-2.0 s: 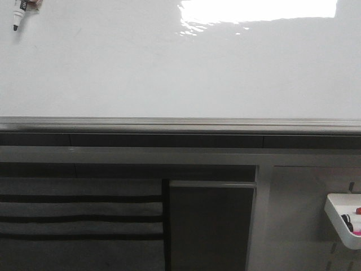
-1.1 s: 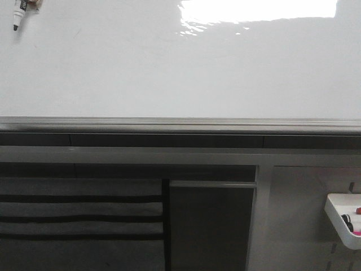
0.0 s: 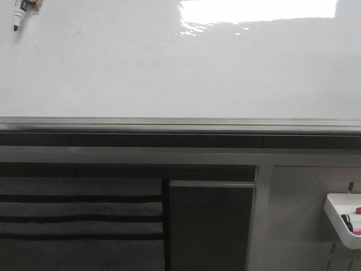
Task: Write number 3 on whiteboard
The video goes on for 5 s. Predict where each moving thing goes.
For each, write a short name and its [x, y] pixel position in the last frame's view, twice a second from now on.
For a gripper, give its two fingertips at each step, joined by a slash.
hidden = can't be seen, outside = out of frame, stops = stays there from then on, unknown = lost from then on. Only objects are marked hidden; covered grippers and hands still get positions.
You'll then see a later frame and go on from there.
white marker with taped red magnet: [24, 7] [24, 7] [24, 7] [24, 7] [24, 7] [24, 7] [24, 7] [24, 7] [23, 6] [19, 4] [39, 1]
left gripper: outside outside outside outside outside outside [23, 10]/[3, 2] [29, 12]/[10, 7] [32, 14]/[16, 10] [16, 12]/[6, 6] [24, 7]/[15, 2]

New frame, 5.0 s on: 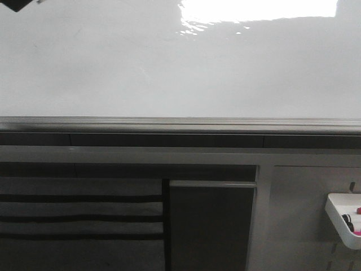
white marker with taped red magnet: [39, 1] [48, 2] [48, 2] [48, 2] [92, 1] [201, 1] [275, 1] [295, 3] [251, 6] [224, 21] [222, 47]
left gripper: [24, 7]/[15, 2] [68, 8]/[56, 2] [68, 8]/[56, 2] [68, 8]/[56, 2] [68, 8]/[56, 2] outside outside outside outside outside outside
right gripper: outside outside outside outside outside outside outside outside [232, 1]/[245, 5] [228, 17]/[243, 21] [225, 42]/[241, 46]

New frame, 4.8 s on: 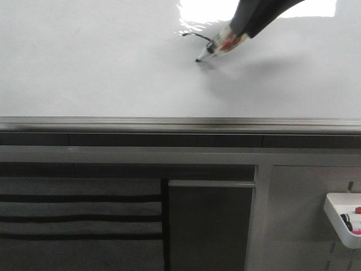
white marker with taped red magnet: [231, 37] [209, 61] [190, 30] [190, 4] [198, 6] [202, 7] [203, 8] [188, 10] [113, 13] [52, 29] [55, 29]
left gripper: outside outside outside [20, 25]/[11, 5] [94, 36]/[79, 9] [192, 49]/[170, 15] [188, 43]/[172, 19] [172, 38]/[161, 22] [105, 37]/[95, 25] [55, 56]/[43, 49] [59, 54]/[43, 45]
right gripper: [235, 31]/[250, 36] [212, 58]/[227, 62] outside outside outside outside outside [240, 0]/[249, 3] outside outside outside

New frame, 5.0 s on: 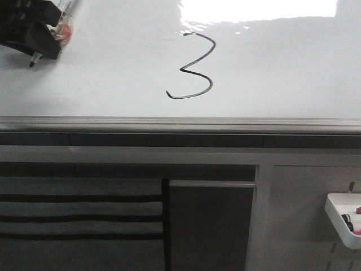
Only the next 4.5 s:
left gripper: [59, 54]/[43, 45] [38, 4]/[11, 2] outside outside outside outside outside outside outside outside

